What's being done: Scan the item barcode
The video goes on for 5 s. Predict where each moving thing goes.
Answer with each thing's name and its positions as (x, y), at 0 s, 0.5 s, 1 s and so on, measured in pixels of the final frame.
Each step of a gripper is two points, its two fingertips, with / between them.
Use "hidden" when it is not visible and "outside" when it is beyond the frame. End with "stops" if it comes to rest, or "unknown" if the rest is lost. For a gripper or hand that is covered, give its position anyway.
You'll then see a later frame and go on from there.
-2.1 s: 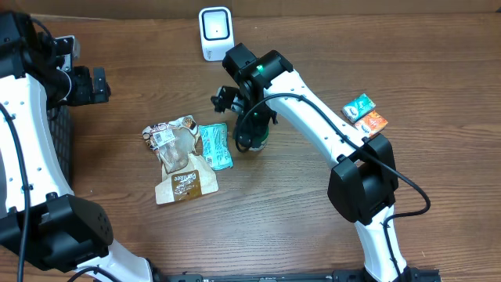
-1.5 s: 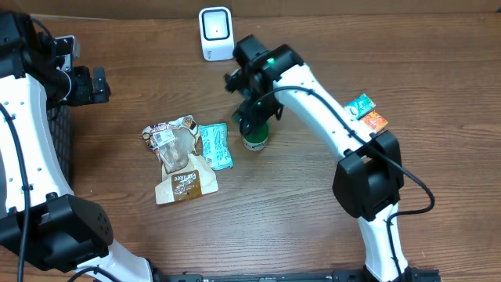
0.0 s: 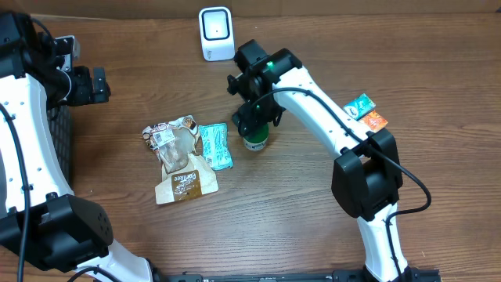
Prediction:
green-lidded jar: (255, 135) (255, 135) (255, 135) (255, 135) (255, 135) (249, 131) (237, 107) (248, 74) (255, 59) hidden hidden
robot's right gripper: (243, 135)/(265, 116) (242, 139)/(264, 120) (243, 140)/(263, 122) (244, 141)/(264, 124) (247, 140)/(263, 125) (250, 142)/(265, 130) (227, 109)/(240, 99) (267, 62)/(271, 60) (256, 68)/(267, 60) (233, 11)/outside outside

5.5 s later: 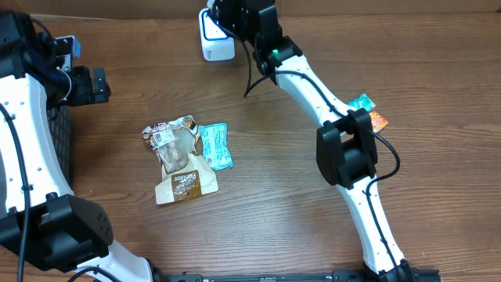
green-lidded jar: hidden (227, 3) hidden hidden (287, 70) (309, 100) (318, 104) (327, 107) stops
robot's right gripper: (222, 11)/outside (224, 18)/outside (224, 23)/(231, 3) (239, 21)/(256, 2) (282, 83)/(300, 73) (309, 107)/(326, 100) (316, 107)/(334, 100) (318, 108)/(336, 100) (316, 110)/(344, 99) (307, 86)/(341, 76) (271, 79)/(301, 77)

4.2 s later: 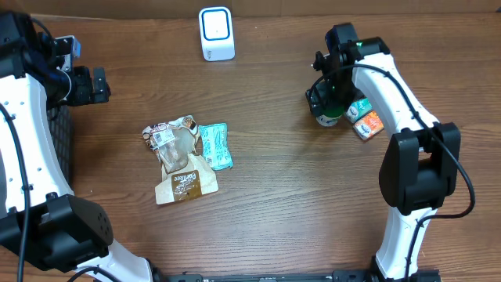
teal wipes packet: (215, 146) (215, 146) (215, 146) (215, 146) (215, 146) (215, 146) (215, 146) (216, 146) (216, 146) (224, 144) (237, 140)
robot's right gripper: (314, 111)/(346, 99) (288, 75)/(322, 70) (260, 96)/(286, 93) (248, 117)/(271, 113) (240, 121)/(254, 119) (237, 113)/(244, 112) (212, 125)/(214, 125) (219, 130)/(220, 130) (222, 136)/(223, 136) (258, 131)/(260, 131) (250, 113)/(276, 103)

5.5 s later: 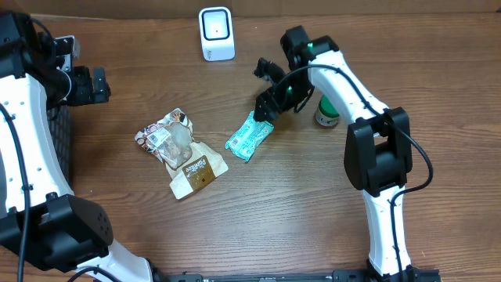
teal wipes packet: (250, 136) (250, 136) (247, 139) (240, 133) (272, 81) (274, 87) hidden hidden hidden (221, 3) (225, 2)
robot's right gripper: (256, 119)/(272, 109) (255, 128)/(266, 121) (254, 134)/(255, 134) (250, 126)/(250, 126) (286, 79)/(286, 79) (287, 83)/(287, 83) (274, 66)/(274, 66) outside outside (229, 3)/(229, 3) (227, 7)/(227, 6)

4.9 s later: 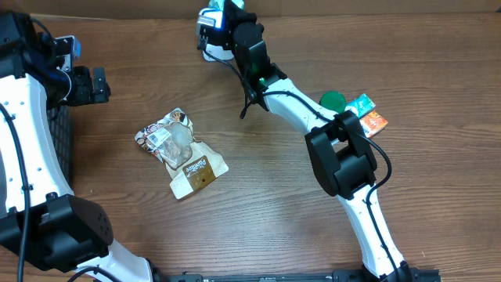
teal wipes packet: (225, 2) hidden hidden (308, 49) (335, 96) (347, 122) (345, 132) (341, 138) stops
robot's right gripper: (228, 5)/(228, 5) (227, 6)/(227, 6) (230, 2)/(230, 2) (312, 36)/(312, 36) (354, 94)/(354, 94) (356, 123)/(356, 123) (357, 116)/(364, 115) (336, 113)/(372, 113) (254, 107)/(279, 96) (200, 128)/(222, 120) (193, 146)/(216, 138)

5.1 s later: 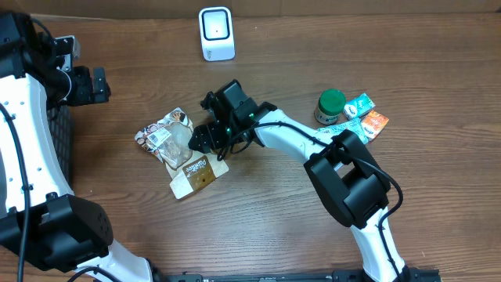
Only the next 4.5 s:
beige and brown snack pouch: (182, 154) (179, 154) (209, 122) (219, 118) (223, 123) (227, 128) (204, 128) (200, 128) (216, 98) (225, 79)
robot's right gripper: (192, 148)/(212, 141) (193, 154)/(196, 153) (228, 122)/(228, 122) (232, 126)/(244, 126) (243, 116)/(264, 118) (235, 127)/(250, 131) (217, 131)/(223, 133) (218, 133)/(218, 134) (230, 99)/(230, 99) (248, 87)/(248, 87)

